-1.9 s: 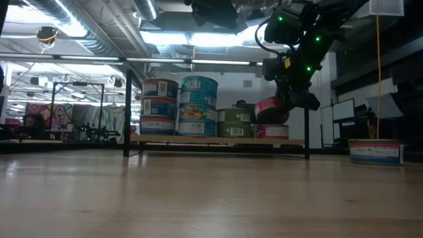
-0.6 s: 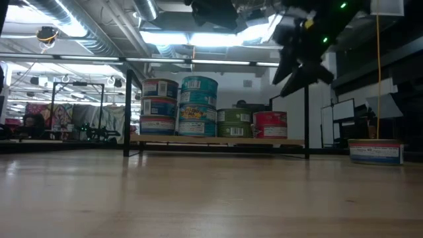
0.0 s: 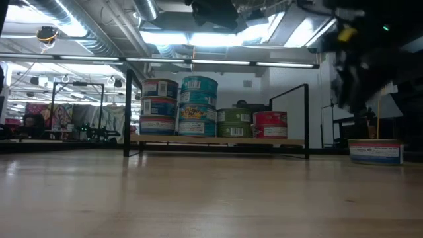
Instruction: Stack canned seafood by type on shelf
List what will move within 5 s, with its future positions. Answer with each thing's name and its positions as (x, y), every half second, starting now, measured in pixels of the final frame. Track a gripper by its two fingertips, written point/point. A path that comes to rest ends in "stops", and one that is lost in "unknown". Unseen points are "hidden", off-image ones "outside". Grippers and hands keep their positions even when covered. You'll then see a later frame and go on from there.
blue and red seafood can: (376, 152) (376, 152) (370, 152) (363, 146) (355, 141) (352, 140) (351, 140) stops
robot's left gripper: (237, 26)/(236, 17) (237, 26)/(236, 17) (237, 26)/(236, 17) (237, 25)/(237, 17) (244, 23)/(244, 15) (258, 27)/(258, 20) (258, 27)/(258, 20) (258, 27)/(258, 20) (256, 28)/(257, 21) stops
robot's right gripper: (351, 104)/(340, 100) (405, 137)/(386, 128) (403, 146)/(393, 140) (372, 144)/(369, 142) (369, 143)/(369, 143) (368, 142)/(367, 142) (368, 100)/(368, 100) (340, 78)/(330, 81) (347, 93)/(325, 98) (349, 98)/(327, 102) (353, 111)/(329, 115)

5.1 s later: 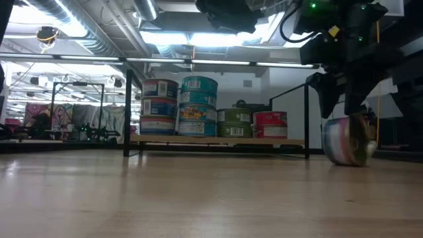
blue and red seafood can: (348, 141) (336, 141) (330, 141) (334, 141) (331, 141) (316, 127) (287, 92) (259, 58) (236, 29) (231, 24) (230, 24)
robot's left gripper: (255, 30)/(255, 23) (255, 30)/(255, 23) (255, 30)/(255, 23) (254, 30)/(255, 23) (254, 30)/(255, 23) (235, 20)/(235, 11) (210, 8)/outside (215, 13)/(212, 3) (226, 16)/(224, 9) (228, 14)/(225, 7) (226, 15)/(225, 11)
robot's right gripper: (351, 110)/(328, 114) (350, 103)/(328, 108) (333, 106)/(334, 109) (329, 114)/(336, 117) (336, 134)/(338, 132) (328, 130)/(329, 130) (283, 67)/(279, 72) (252, 32)/(248, 33) (239, 20)/(238, 23) (233, 15)/(234, 17) (233, 15)/(234, 18)

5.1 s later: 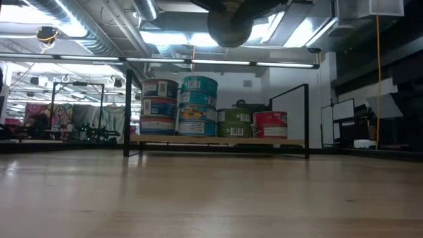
blue and red seafood can: (230, 24) (209, 34) (188, 44) (167, 54) (162, 62) (158, 68) (159, 69) stops
robot's left gripper: (226, 15)/(225, 11) (224, 17)/(222, 16) (199, 27)/(196, 31) (169, 43)/(165, 51) (160, 61)/(155, 70) (163, 62)/(157, 72) (166, 63)/(160, 76) (167, 69)/(159, 79) (170, 68)/(164, 78) (172, 64)/(167, 74) (187, 46)/(187, 52)
robot's right gripper: (233, 15)/(234, 18) (234, 15)/(233, 18) (251, 26)/(247, 26) (292, 42)/(279, 42) (297, 42)/(283, 44) (297, 42)/(283, 44) (297, 42)/(283, 44) (301, 41)/(285, 45) (307, 38)/(288, 44) (312, 35)/(291, 44) (381, 20)/(348, 47)

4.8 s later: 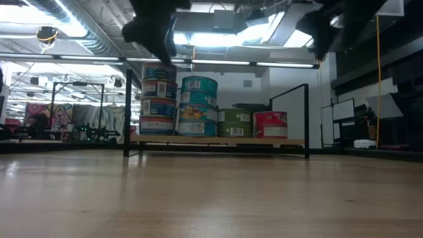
robot's left gripper: (175, 58)/(170, 68) (196, 31)/(199, 30) (196, 23)/(201, 16) (195, 25)/(202, 16) (195, 25)/(201, 16) (195, 25)/(201, 16) (195, 25)/(201, 16) (194, 22)/(200, 13) (193, 20)/(198, 9) stops
robot's right gripper: (348, 35)/(320, 50) outside/(393, 27) outside outside outside outside outside outside outside outside outside

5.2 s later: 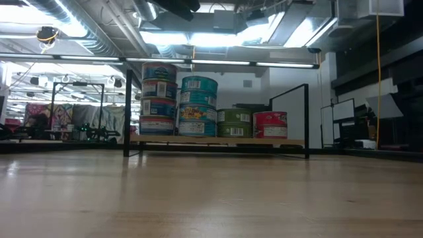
blue and red seafood can: hidden hidden (274, 91) (223, 54) (171, 23) (166, 49) (162, 51) stops
robot's left gripper: (193, 19)/(198, 10) (193, 20)/(198, 9) outside outside outside outside (156, 27)/(165, 30) (156, 33)/(164, 37) stops
robot's right gripper: outside outside (346, 95)/(316, 83) (207, 13)/outside (179, 19)/(178, 6) (172, 45)/(172, 33) (167, 54)/(167, 41) (166, 53)/(167, 40) (167, 55)/(168, 43) stops

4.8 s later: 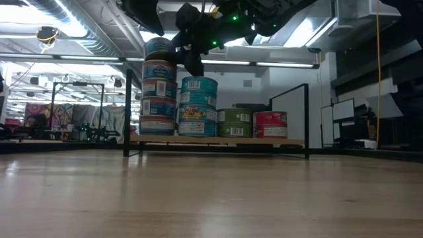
robot's left gripper: (157, 34)/(164, 37) (157, 34)/(164, 37) (157, 34)/(164, 37) (165, 27)/(172, 27) (163, 39)/(169, 41) (160, 43)/(166, 46) (160, 44)/(165, 47) (156, 46)/(161, 49) (157, 44)/(162, 47) (166, 27)/(172, 25) (191, 19)/(194, 9)
robot's right gripper: (167, 55)/(168, 42) (167, 57)/(169, 41) (163, 54)/(166, 37) (163, 54)/(165, 37) (163, 53)/(165, 36) (163, 53)/(165, 36) (164, 51)/(164, 35) (161, 50)/(160, 32) (171, 44)/(168, 24) (222, 24)/(217, 5) outside/(336, 14)

